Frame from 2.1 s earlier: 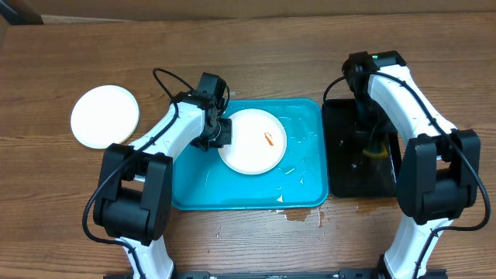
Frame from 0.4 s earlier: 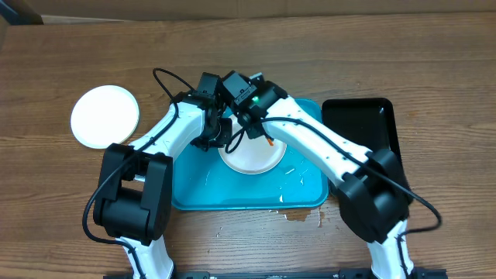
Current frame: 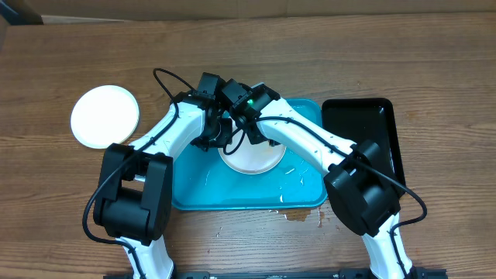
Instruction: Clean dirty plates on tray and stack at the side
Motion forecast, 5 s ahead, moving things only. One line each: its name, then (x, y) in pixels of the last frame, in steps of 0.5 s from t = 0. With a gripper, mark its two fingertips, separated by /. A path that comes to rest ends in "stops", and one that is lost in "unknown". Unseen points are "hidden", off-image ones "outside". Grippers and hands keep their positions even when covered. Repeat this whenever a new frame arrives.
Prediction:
green and yellow sponge: hidden (275, 142) (279, 143) (278, 145) (276, 148) (267, 150) (276, 146) (334, 129) (355, 139) (360, 143) (361, 139)
robot's right gripper: (277, 127)/(277, 127) (276, 130)/(281, 129) (278, 132)/(285, 130) (279, 134)/(280, 134) (276, 139)/(276, 139) (271, 140)/(271, 140) (254, 143)/(254, 143) (331, 116)/(332, 116) (360, 132)/(362, 133) (352, 126)/(381, 130) (379, 98)/(417, 110)

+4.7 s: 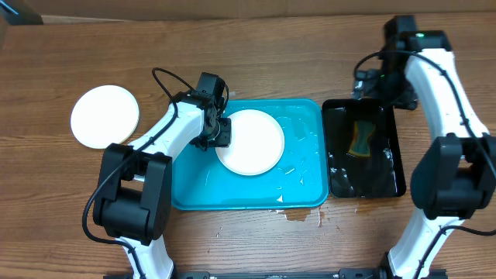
pale pink-white plate: (250, 143) (250, 143) (252, 144) (250, 142) (248, 121) (269, 110) (300, 104) (338, 104) (384, 108) (372, 105) (325, 95)
robot's left gripper: (212, 142)/(225, 141) (214, 143)/(223, 143) (216, 146)/(225, 146) (220, 149)/(220, 149) (213, 117)/(213, 117) (233, 101)/(233, 101) (263, 94)/(263, 94) (301, 92)/(301, 92) (351, 101)/(351, 101) (357, 88)/(357, 88) (317, 92)/(317, 93)
robot's right gripper: (359, 99)/(396, 107) (378, 98)/(415, 110) (378, 98)/(415, 110) (378, 98)/(415, 110) (378, 98)/(415, 110) (378, 98)/(415, 110) (379, 87)/(416, 100) (450, 93)/(481, 118) (461, 97)/(492, 124) stops

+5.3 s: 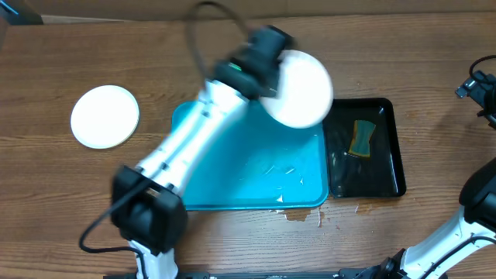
pale pink-white plate: (296, 88) (164, 83) (91, 119) (77, 116) (81, 109) (83, 106) (98, 115) (103, 116) stops
robot's left gripper: (251, 78)/(251, 78) (129, 99)/(129, 98) (59, 142)/(59, 142) (47, 139)/(47, 139) (50, 131)/(50, 131) (52, 127)/(53, 127) (61, 136)/(63, 133) (68, 135)/(86, 114) (126, 110)/(153, 91) (140, 107)/(169, 90) (140, 107)/(169, 90)

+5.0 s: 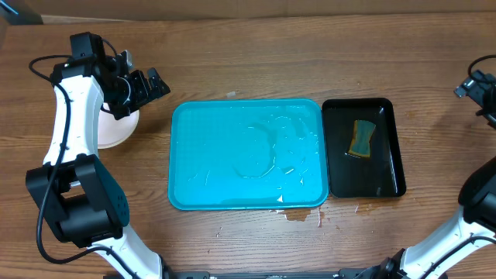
robot's right gripper: (459, 95)/(490, 122) (409, 49)/(451, 67) (368, 55)/(418, 61) (420, 118)/(479, 118) (460, 166)/outside (424, 138)/(485, 129) (384, 153)/(435, 140) (365, 154)/(407, 145) (357, 159)/(397, 154) stops

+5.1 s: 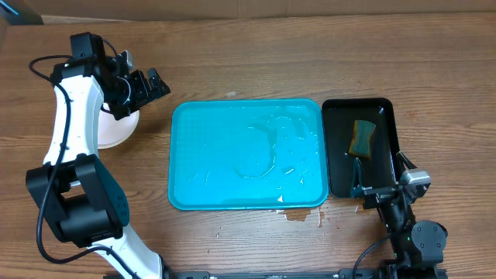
robot's left gripper: (140, 107)/(169, 90) (142, 106)/(171, 90) (143, 77)/(186, 72) (119, 99)/(170, 96) (132, 157)/(175, 151) (117, 139)/(160, 143) (133, 155)/(170, 153) (146, 165)/(184, 162) stops

